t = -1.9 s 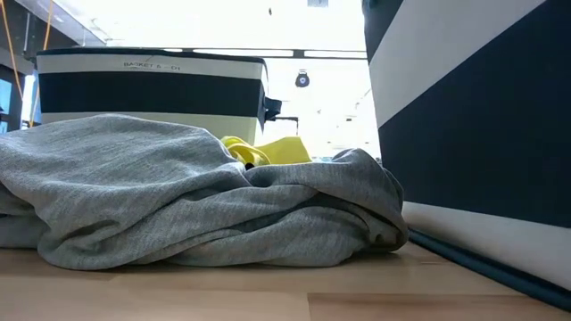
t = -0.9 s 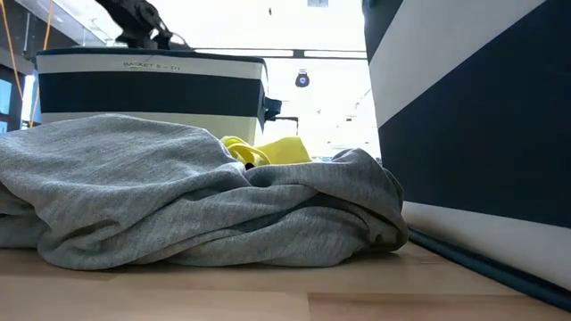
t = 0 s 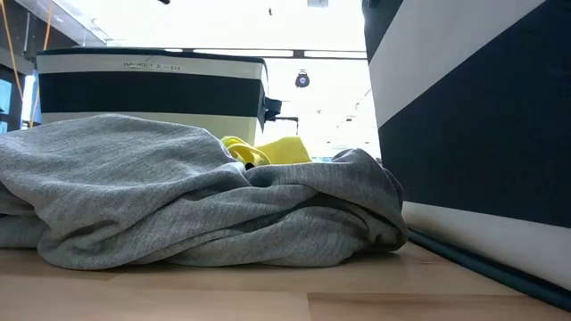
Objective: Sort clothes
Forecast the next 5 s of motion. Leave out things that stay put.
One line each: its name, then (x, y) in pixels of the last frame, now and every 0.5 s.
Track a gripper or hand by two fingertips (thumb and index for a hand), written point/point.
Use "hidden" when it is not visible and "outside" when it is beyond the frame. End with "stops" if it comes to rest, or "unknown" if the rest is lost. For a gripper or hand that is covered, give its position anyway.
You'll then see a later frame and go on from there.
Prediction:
yellow shirt: (253, 161) (253, 161) (251, 153) (241, 109) (248, 90) (193, 78) (216, 83) (322, 31) hidden hidden hidden
robot's left gripper: (168, 3)/outside (187, 69)/(185, 40) (217, 174)/(248, 167) (254, 113)/(255, 113) outside outside outside outside outside outside outside

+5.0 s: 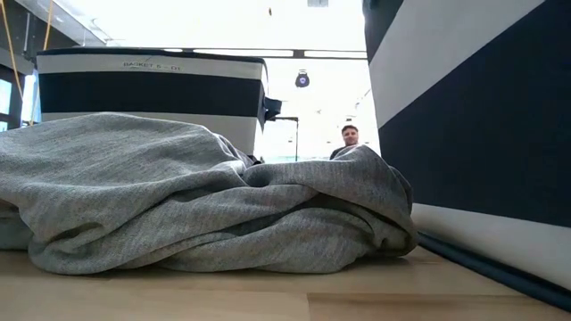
white garment: hidden hidden hidden hidden hidden hidden hidden hidden hidden (328, 116) (358, 70)
robot's left gripper: outside outside outside outside outside (95, 37)/(92, 21) (113, 61)/(118, 42) outside outside outside outside
robot's right gripper: outside outside outside outside (329, 36)/(343, 51) (335, 66)/(348, 80) (326, 134)/(341, 139) (326, 177)/(349, 181) (337, 210)/(340, 210) (340, 100)/(341, 100) outside

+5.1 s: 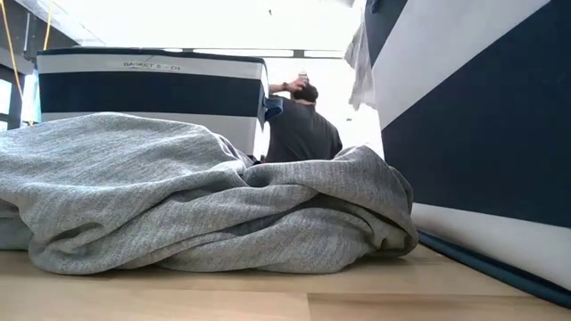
hand on the left: (302, 90)/(307, 85) (316, 97)/(322, 91) (321, 100)/(328, 94) (321, 100)/(328, 94) (317, 98)/(323, 93) (312, 100)/(317, 96) (309, 103)/(313, 99) (300, 100)/(305, 95) (298, 102)/(303, 98) (310, 103)/(315, 100) (307, 103)/(312, 99)
robot's left gripper: outside outside outside outside outside outside outside outside outside (162, 97)/(154, 87) (214, 175)/(211, 169)

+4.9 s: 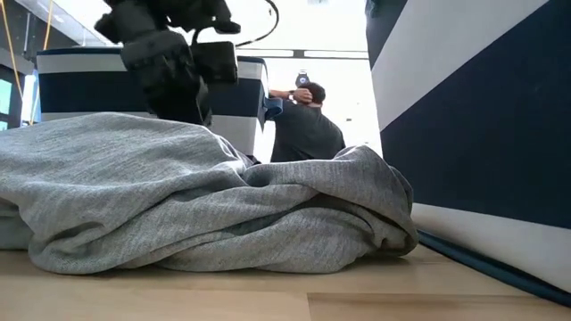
black garment: (252, 171) (258, 163) (264, 155) (262, 101) (234, 21) (207, 47) (195, 56) stops
hand on the left: (307, 103)/(312, 99) (306, 102)/(312, 98) (305, 100)/(311, 97) (302, 98)/(309, 94) (300, 95)/(306, 88) (297, 94)/(303, 89) (295, 91)/(300, 86) (292, 87)/(297, 81) (297, 90)/(303, 84) (308, 97)/(314, 91) (319, 104)/(325, 99)
robot's left gripper: (217, 167)/(213, 160) (211, 168)/(212, 164) (240, 221)/(241, 221) outside outside (185, 19)/(185, 19) (184, 89)/(184, 89) (160, 109)/(166, 109) (181, 10)/outside (194, 56)/(188, 54) (202, 37)/(202, 37)

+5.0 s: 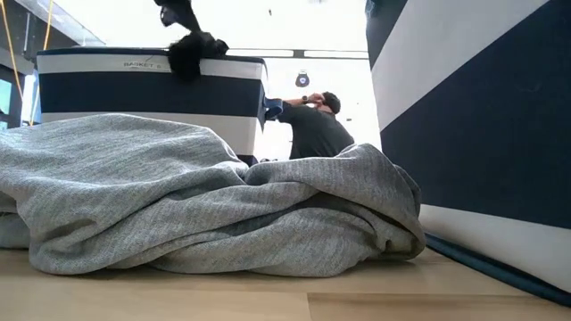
dark gray sock: hidden hidden hidden hidden hidden hidden (353, 146) (358, 80) hidden hidden (219, 4)
hand on the left: (319, 104)/(325, 99) (320, 105)/(326, 100) (320, 106)/(325, 100) (318, 106)/(324, 100) (317, 105)/(322, 100) outside (325, 109)/(331, 104) (326, 109)/(333, 105) (329, 110)/(335, 106) outside outside
robot's left gripper: (202, 37)/(202, 37) (176, 92)/(176, 92) (163, 137)/(169, 131) (180, 9)/(182, 1) outside outside outside outside outside outside outside
robot's right gripper: outside outside outside outside (363, 121)/(385, 128) (404, 189)/(430, 186) (411, 209)/(413, 208) (388, 43)/(390, 43) outside outside outside

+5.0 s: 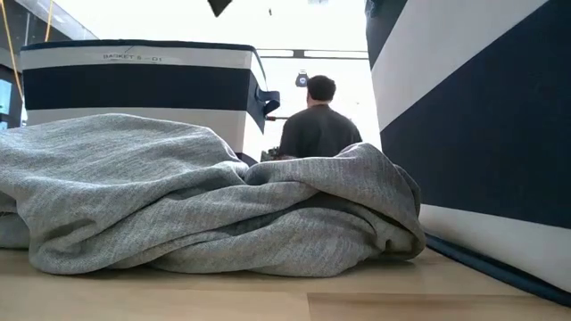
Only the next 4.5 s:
dark gray sock: (219, 4) hidden (186, 11) hidden hidden hidden hidden hidden hidden hidden
robot's left gripper: outside outside outside (172, 134)/(174, 133) (176, 135)/(186, 127) (185, 12)/outside (166, 72)/(176, 66) (163, 104)/(182, 90) (171, 37)/(185, 12) (174, 27)/(188, 3)
robot's right gripper: outside outside outside outside outside (301, 67)/(320, 82) (323, 149)/(345, 154) (336, 173)/(358, 174) (338, 220)/(355, 216) (347, 173)/(347, 172)

